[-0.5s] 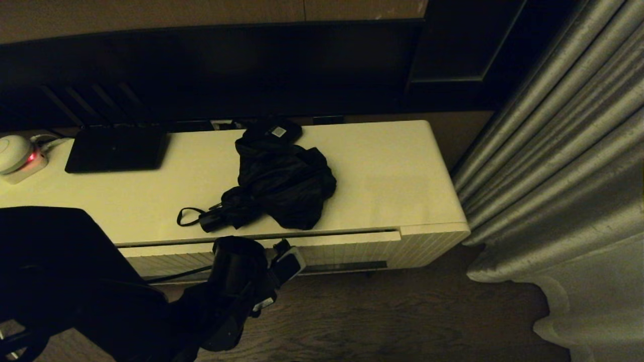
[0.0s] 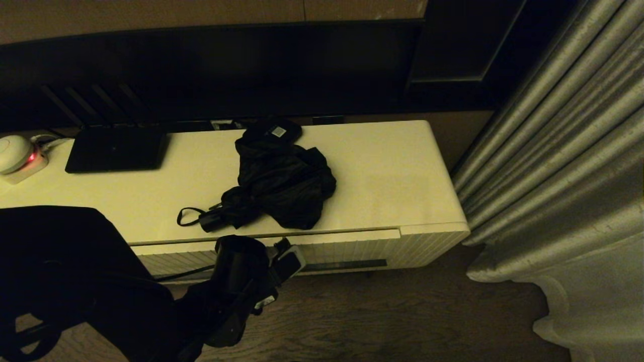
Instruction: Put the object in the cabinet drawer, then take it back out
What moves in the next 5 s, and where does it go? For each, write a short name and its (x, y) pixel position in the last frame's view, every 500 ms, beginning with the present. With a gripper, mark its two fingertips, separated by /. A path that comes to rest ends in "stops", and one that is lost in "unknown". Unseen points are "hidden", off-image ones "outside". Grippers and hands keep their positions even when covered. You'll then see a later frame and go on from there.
robot's left gripper: (261, 258)/(261, 259) (243, 252)/(244, 253) (176, 266)/(177, 266) (46, 327)/(48, 327) outside outside outside outside outside stops

